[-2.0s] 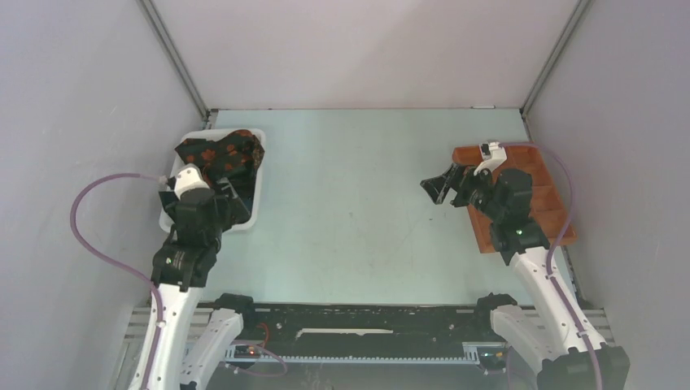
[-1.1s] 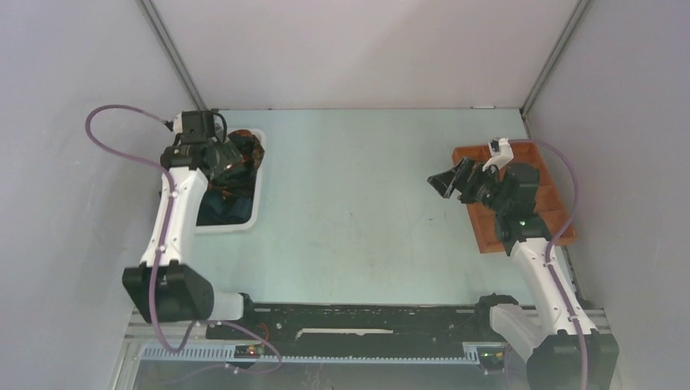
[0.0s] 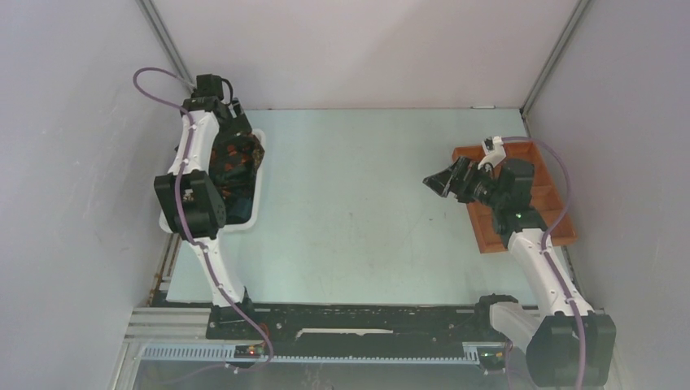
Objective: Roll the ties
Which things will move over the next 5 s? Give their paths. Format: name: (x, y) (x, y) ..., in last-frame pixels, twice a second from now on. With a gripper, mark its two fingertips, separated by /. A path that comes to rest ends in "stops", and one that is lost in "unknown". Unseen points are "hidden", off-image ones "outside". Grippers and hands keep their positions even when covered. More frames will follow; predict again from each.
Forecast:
dark tie with orange flowers: (221, 155) (221, 155) (221, 155) (223, 154) (226, 152) (227, 151) (227, 151) (228, 145) (250, 121) (293, 146) (332, 191)
robot's left gripper: (218, 146)/(245, 135) (227, 143)/(255, 136) (234, 144)/(236, 143) (208, 111)/(212, 110) (209, 141)/(238, 132) (229, 137)/(259, 131) (240, 143)/(256, 141) (237, 131)/(237, 131) (232, 81)/(232, 81) (282, 95)/(282, 95) (335, 174)/(335, 174)
robot's right gripper: (425, 179)/(444, 183) (425, 178)/(443, 181) (424, 178)/(442, 181) (424, 178)/(441, 182) (423, 181)/(440, 184) (422, 181)/(439, 185) (421, 182)/(438, 185) (421, 182)/(438, 185) (420, 183)/(437, 186) (418, 187)/(436, 189) (412, 194)/(432, 194)

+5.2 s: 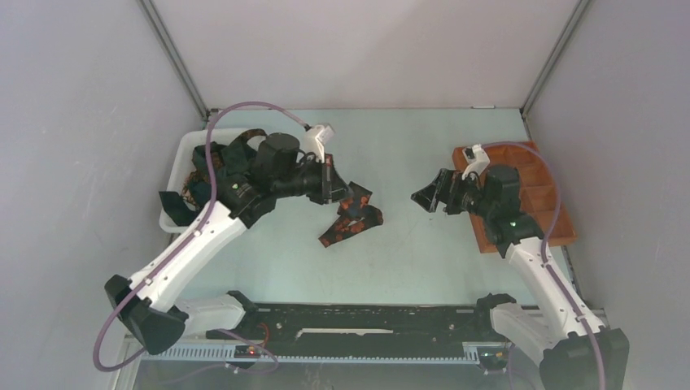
dark tie with orange flowers: (351, 213) (373, 197) (404, 237) (412, 260) (410, 264) (410, 264) (409, 264) (403, 263) (384, 253) (367, 252) (354, 251)
robot's left gripper: (353, 192)/(353, 192) (387, 162)/(387, 162) (391, 177)/(392, 180) (331, 193)/(349, 191) (379, 222)/(405, 233) (436, 253)/(462, 273) (447, 278)/(461, 290) (431, 289)/(431, 289) (368, 288)/(368, 288) (347, 274)/(347, 274) (307, 248)/(307, 248)
robot's right gripper: (413, 195)/(434, 195) (424, 196)/(448, 198) (448, 187)/(476, 187) (439, 194)/(466, 198) (458, 192)/(490, 203) (479, 189)/(511, 203) (477, 192)/(510, 206) (467, 195)/(500, 207) (431, 221)/(461, 227) (409, 237)/(438, 241) (401, 240)/(426, 243)

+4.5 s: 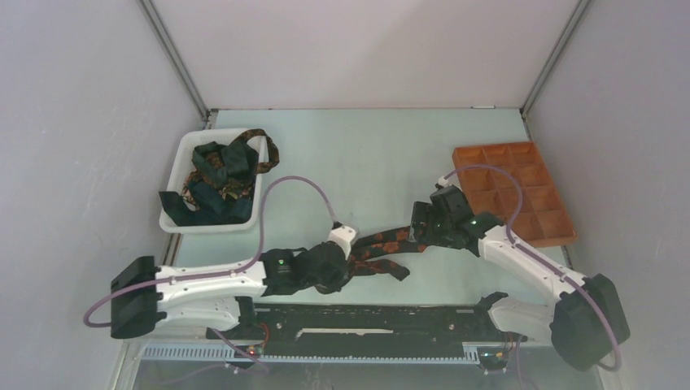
dark tie with orange flowers: (367, 252) (353, 251) (344, 249) (339, 248) (336, 247) (336, 247) (336, 247) (337, 247) (339, 246) (360, 229) (371, 207)
robot's left gripper: (347, 273)/(347, 273) (306, 248)/(306, 248) (281, 248)/(281, 248) (273, 253)/(286, 248) (272, 252)/(292, 247) (272, 249)/(294, 246) (271, 236)/(297, 240) stops
robot's right gripper: (409, 237)/(437, 241) (401, 240)/(426, 243) (404, 243)/(420, 244) (409, 238)/(413, 238) (413, 215)/(413, 215) (403, 200)/(421, 203) (391, 227)/(419, 229) (393, 225)/(415, 225) (397, 220)/(398, 220) (410, 182)/(410, 182) (420, 145)/(421, 144)

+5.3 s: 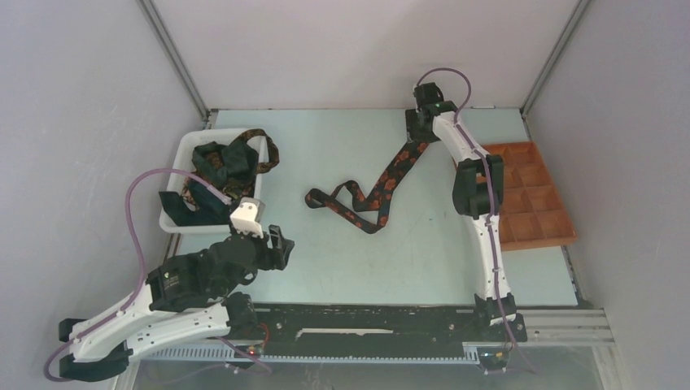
dark tie with orange flowers: (377, 193) (377, 193) (377, 193) (377, 193) (377, 193) (377, 195) (373, 203) (369, 209) stops
robot's left gripper: (269, 236)/(293, 241) (274, 228)/(305, 231) (282, 210)/(307, 205) (297, 195)/(315, 192) (311, 197)/(311, 197) (308, 198)/(308, 198) (302, 235)/(302, 235) (294, 257)/(318, 259) (304, 248)/(331, 257) (332, 252)/(348, 264) (346, 260)/(346, 260)
robot's right gripper: (415, 142)/(431, 141) (410, 135)/(432, 135) (407, 193)/(429, 191) (397, 227)/(417, 222) stops

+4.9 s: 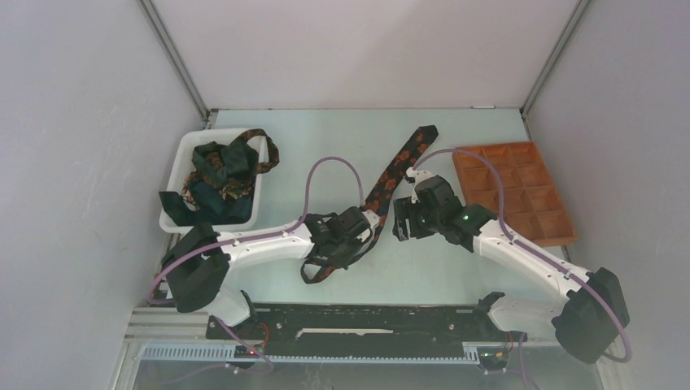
robot's left gripper: (346, 260)/(346, 260) (336, 242)/(336, 242) (318, 238)/(318, 238) (329, 251)/(343, 257) (324, 249)/(344, 255) (313, 266)/(332, 271) (312, 268)/(330, 272) (311, 269)/(329, 273) (311, 270)/(328, 273) (311, 270)/(329, 273) (307, 274)/(321, 273)
robot's right gripper: (394, 231)/(415, 226) (396, 230)/(416, 225) (395, 230)/(416, 226) (397, 224)/(418, 223) (407, 166)/(428, 170) (411, 142)/(426, 144) (406, 149)/(418, 150) (409, 152)/(414, 152) (413, 151)/(413, 151) (419, 146)/(420, 146) (408, 138)/(426, 140)

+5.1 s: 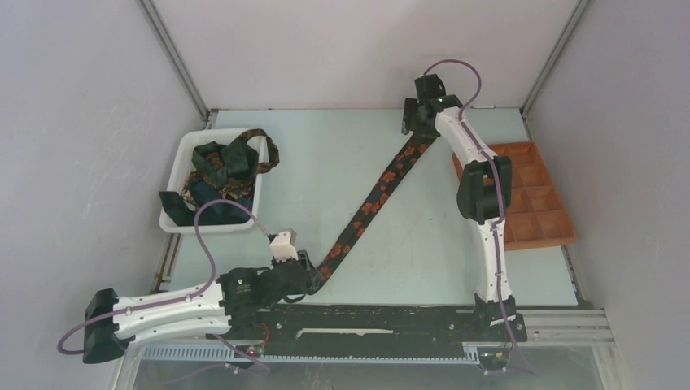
dark tie with orange flowers: (369, 209) (370, 209) (371, 209) (372, 207) (375, 205) (386, 197) (386, 197) (386, 197) (379, 197) (363, 195) (363, 195)
robot's left gripper: (308, 275)/(320, 274) (317, 285)/(324, 284) (320, 286)/(334, 284) (319, 284)/(332, 283) (310, 285)/(328, 281) (305, 280)/(318, 267) (308, 273)/(315, 260) (314, 271)/(320, 262) (310, 257)/(310, 257) (288, 256)/(289, 255) (284, 254)/(303, 242)
robot's right gripper: (408, 134)/(427, 136) (411, 138)/(430, 142) (411, 142)/(428, 146) (419, 147)/(420, 147) (430, 144)/(430, 144) (447, 145)/(447, 145) (448, 144)/(448, 144) (448, 144)/(448, 144) (446, 144)/(446, 144) (428, 146)/(429, 146) (427, 135)/(446, 144)

